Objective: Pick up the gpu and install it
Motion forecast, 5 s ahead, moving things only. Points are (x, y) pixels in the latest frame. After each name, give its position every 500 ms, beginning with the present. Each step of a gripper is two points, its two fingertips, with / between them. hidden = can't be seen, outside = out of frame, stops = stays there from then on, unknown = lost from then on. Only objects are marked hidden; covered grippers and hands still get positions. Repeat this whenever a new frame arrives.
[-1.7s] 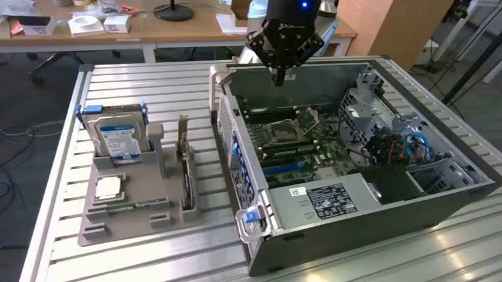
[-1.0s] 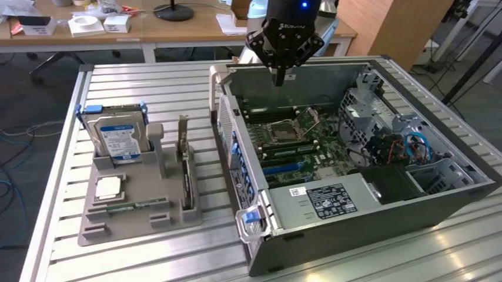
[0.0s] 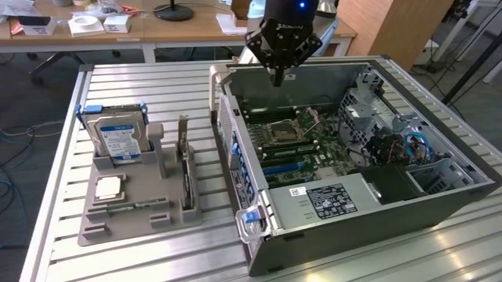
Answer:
gripper: (274, 84)/(274, 84) (268, 84)/(268, 84) (260, 85)/(260, 85) (252, 86)/(251, 86) (243, 87)/(243, 87) (233, 88)/(233, 88) (224, 89)/(224, 89) (213, 90)/(213, 90) (202, 91)/(202, 91) (194, 92)/(194, 92) (187, 94)/(187, 94)

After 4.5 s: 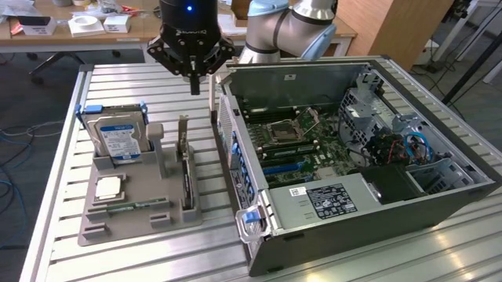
gripper: (194, 92)/(194, 92) (187, 94)/(187, 94) (184, 94)/(184, 94) (184, 94)/(184, 94) (184, 94)/(184, 94) (184, 96)/(184, 96) (184, 100)/(184, 100) (182, 106)/(182, 106) (180, 110)/(180, 110) (181, 114)/(180, 114) (181, 116)/(180, 116)

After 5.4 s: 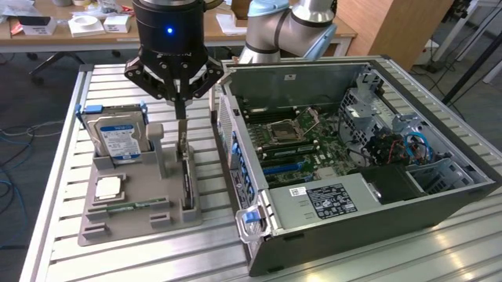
gripper: (181, 116)/(180, 116) (181, 116)/(180, 116) (181, 116)/(180, 116) (186, 116)/(175, 117) (189, 116)/(172, 116) (189, 118)/(172, 118) (190, 122)/(173, 122) (190, 125)/(173, 126) (190, 129)/(174, 130) (190, 133)/(174, 133) (190, 136)/(174, 137)

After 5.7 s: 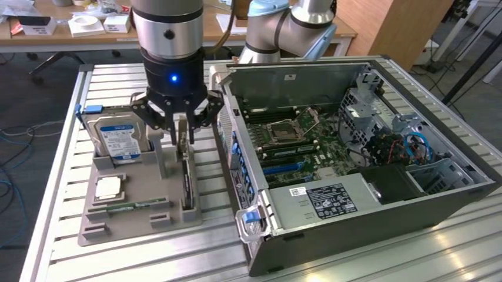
gripper: (191, 141)/(175, 142) (191, 143)/(175, 144) (191, 144)/(176, 145) (192, 144)/(177, 145) (192, 146)/(177, 147) (192, 149)/(177, 150) (192, 150)/(177, 151) (192, 150)/(177, 151) (194, 150)/(175, 151) (195, 153)/(176, 154) (195, 155)/(176, 157)

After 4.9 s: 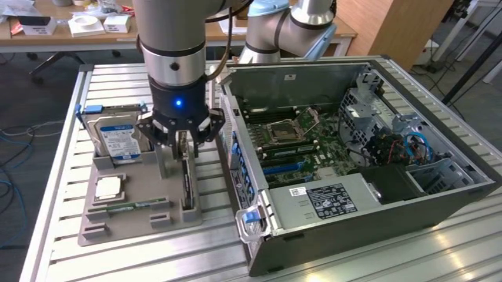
gripper: (195, 155)/(176, 156) (195, 158)/(177, 159) (195, 160)/(177, 161) (195, 161)/(177, 163) (195, 163)/(177, 164) (195, 164)/(177, 166) (195, 164)/(177, 166) (195, 165)/(177, 166) (195, 166)/(177, 168) stops

